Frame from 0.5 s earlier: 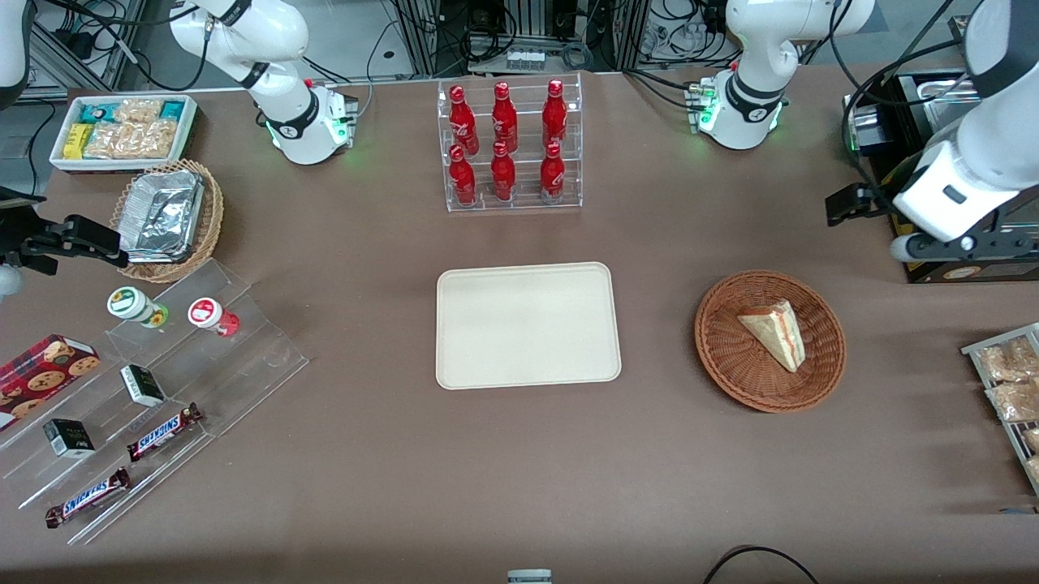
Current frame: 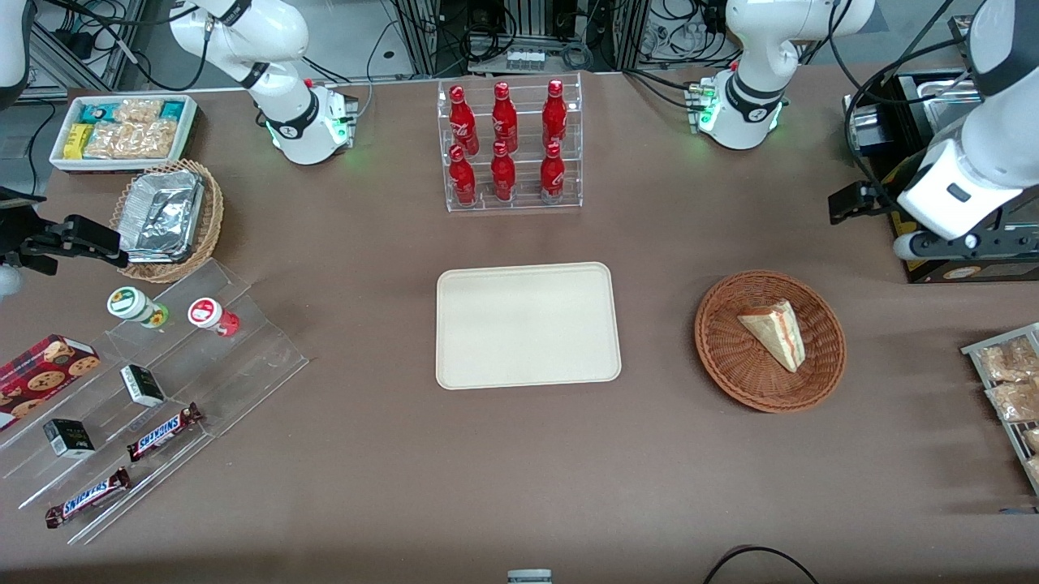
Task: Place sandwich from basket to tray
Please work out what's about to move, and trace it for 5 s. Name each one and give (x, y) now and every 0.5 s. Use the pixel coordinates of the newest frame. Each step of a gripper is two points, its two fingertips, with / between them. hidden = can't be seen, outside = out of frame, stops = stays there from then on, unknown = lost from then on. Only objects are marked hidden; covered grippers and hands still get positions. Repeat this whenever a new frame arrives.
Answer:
triangular sandwich: (776, 333) (776, 333) (776, 333) (776, 333) (776, 333) (776, 336) (776, 336) (746, 330) (682, 328) (623, 328) (565, 328)
gripper: (835, 217)/(899, 215) (805, 265)/(861, 262) (785, 302)/(834, 296) (785, 325)/(821, 299) (777, 335)/(809, 307) (764, 334)/(795, 307) (765, 329)/(782, 313) (749, 314)/(757, 309) (677, 300)/(685, 298) (587, 294)/(595, 293) (535, 299)/(543, 299)

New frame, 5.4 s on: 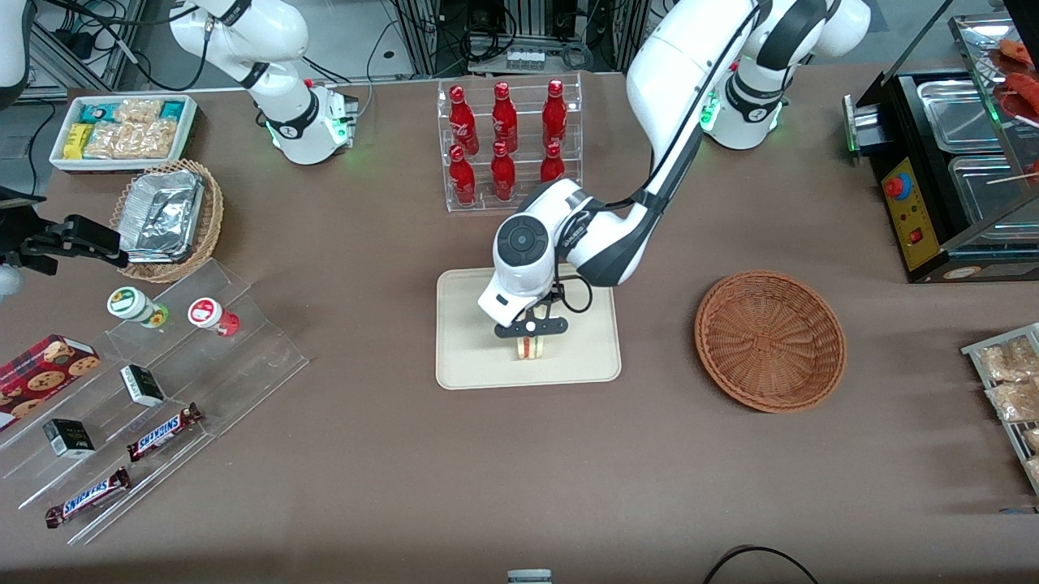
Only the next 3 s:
gripper: (526, 306)/(534, 306) (523, 309)/(531, 308) (513, 311)/(536, 308) (499, 307)/(544, 301) (536, 301)/(586, 300) (632, 300)/(687, 303) (726, 279)/(784, 283)

